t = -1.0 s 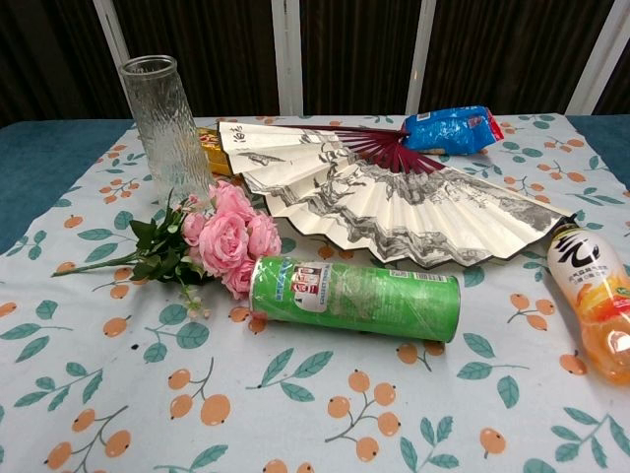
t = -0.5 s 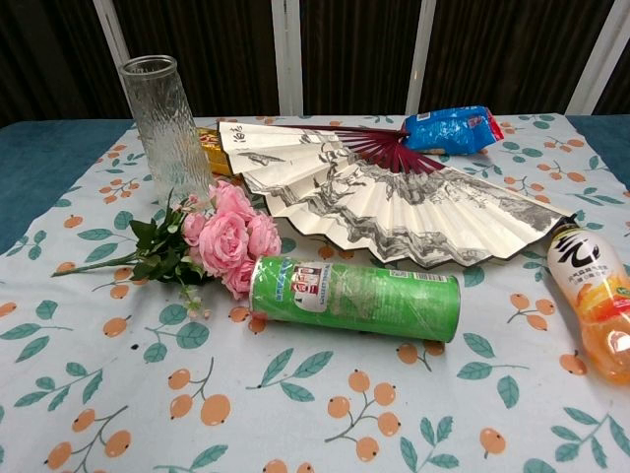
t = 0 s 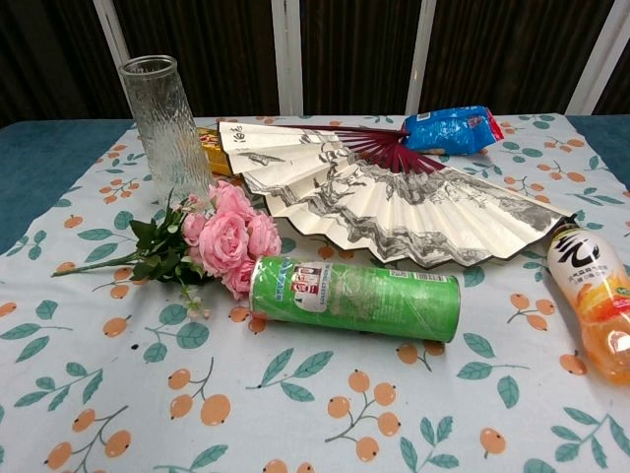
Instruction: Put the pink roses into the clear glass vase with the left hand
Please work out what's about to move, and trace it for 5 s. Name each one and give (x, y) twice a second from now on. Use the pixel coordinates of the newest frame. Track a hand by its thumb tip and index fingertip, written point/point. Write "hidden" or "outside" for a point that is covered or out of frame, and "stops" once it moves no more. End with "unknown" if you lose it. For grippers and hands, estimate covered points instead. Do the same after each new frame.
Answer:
pink rose bouquet: (195, 246) (195, 246) (195, 246) (195, 248) (194, 251) (205, 237) (182, 89) (51, 18) hidden (130, 14) (163, 26)
green chip can: (354, 299) (354, 299) (354, 299) (354, 299) (353, 302) (358, 306) (372, 305) stops
left robot hand: outside (86, 254)/(118, 152) (161, 282)/(192, 187) (182, 268)/(210, 203) (185, 258)/(207, 218) (193, 239)/(217, 204) (143, 79)/(172, 34) outside outside outside outside

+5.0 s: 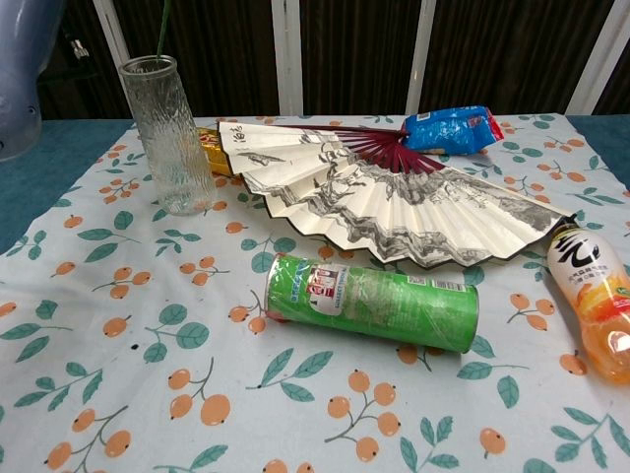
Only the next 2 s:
pink rose bouquet: (163, 26) (165, 22) (120, 25) (121, 42) (118, 43)

